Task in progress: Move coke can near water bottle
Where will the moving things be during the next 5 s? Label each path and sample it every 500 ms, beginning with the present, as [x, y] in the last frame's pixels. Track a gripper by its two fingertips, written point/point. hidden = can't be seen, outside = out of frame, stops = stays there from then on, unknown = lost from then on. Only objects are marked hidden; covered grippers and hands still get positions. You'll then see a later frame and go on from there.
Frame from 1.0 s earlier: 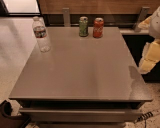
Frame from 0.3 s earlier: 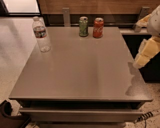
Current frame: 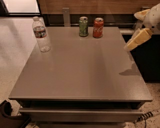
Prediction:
white gripper with yellow fingers: [126, 49]/[135, 15] [117, 40]/[130, 12] [114, 37]/[128, 11] [109, 34]/[125, 13] [105, 32]/[122, 15] [102, 32]/[118, 17] [99, 32]/[114, 20] [96, 31]/[109, 20] [93, 30]/[105, 19] [92, 28]/[102, 20] [92, 27]/[100, 20]

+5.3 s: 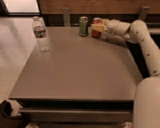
red coke can: [97, 28] [98, 27] [102, 24] [93, 27] [82, 32] [68, 39] [56, 44] [53, 45] stops
white gripper with yellow fingers: [92, 26]/[98, 21] [93, 25]/[99, 20] [96, 23]/[103, 17] [87, 25]/[95, 18] [75, 30]/[83, 23] [61, 38]/[69, 29] [49, 44]/[56, 34] [46, 46]/[53, 35] [44, 48]/[53, 34] [43, 50]/[54, 32] [42, 53]/[55, 31]

